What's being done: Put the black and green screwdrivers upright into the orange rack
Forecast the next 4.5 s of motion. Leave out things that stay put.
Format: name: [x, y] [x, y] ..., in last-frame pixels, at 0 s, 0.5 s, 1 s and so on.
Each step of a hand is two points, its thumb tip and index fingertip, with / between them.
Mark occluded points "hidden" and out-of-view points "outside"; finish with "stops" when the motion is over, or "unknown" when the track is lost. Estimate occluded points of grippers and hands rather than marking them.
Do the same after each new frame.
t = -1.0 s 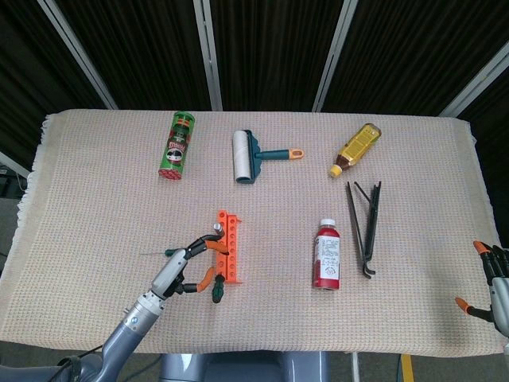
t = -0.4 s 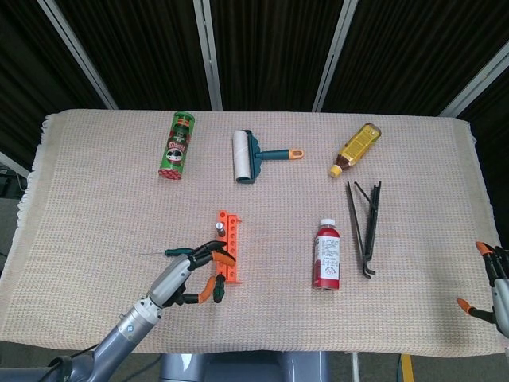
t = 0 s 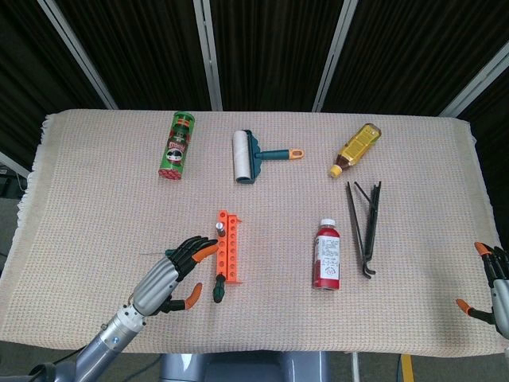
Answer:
black and green screwdriver: [219, 287] [219, 287] [219, 287] [219, 287] [220, 285] [219, 277] [220, 273] stops
left robot hand: [200, 284]/[217, 247] [198, 299]/[218, 264] [210, 311]/[232, 273] [218, 315]/[239, 271] [224, 296]/[242, 259] [224, 285]/[244, 256] [225, 278]/[242, 247] [223, 280]/[237, 242] [166, 272]/[178, 237] [104, 258]/[114, 231]

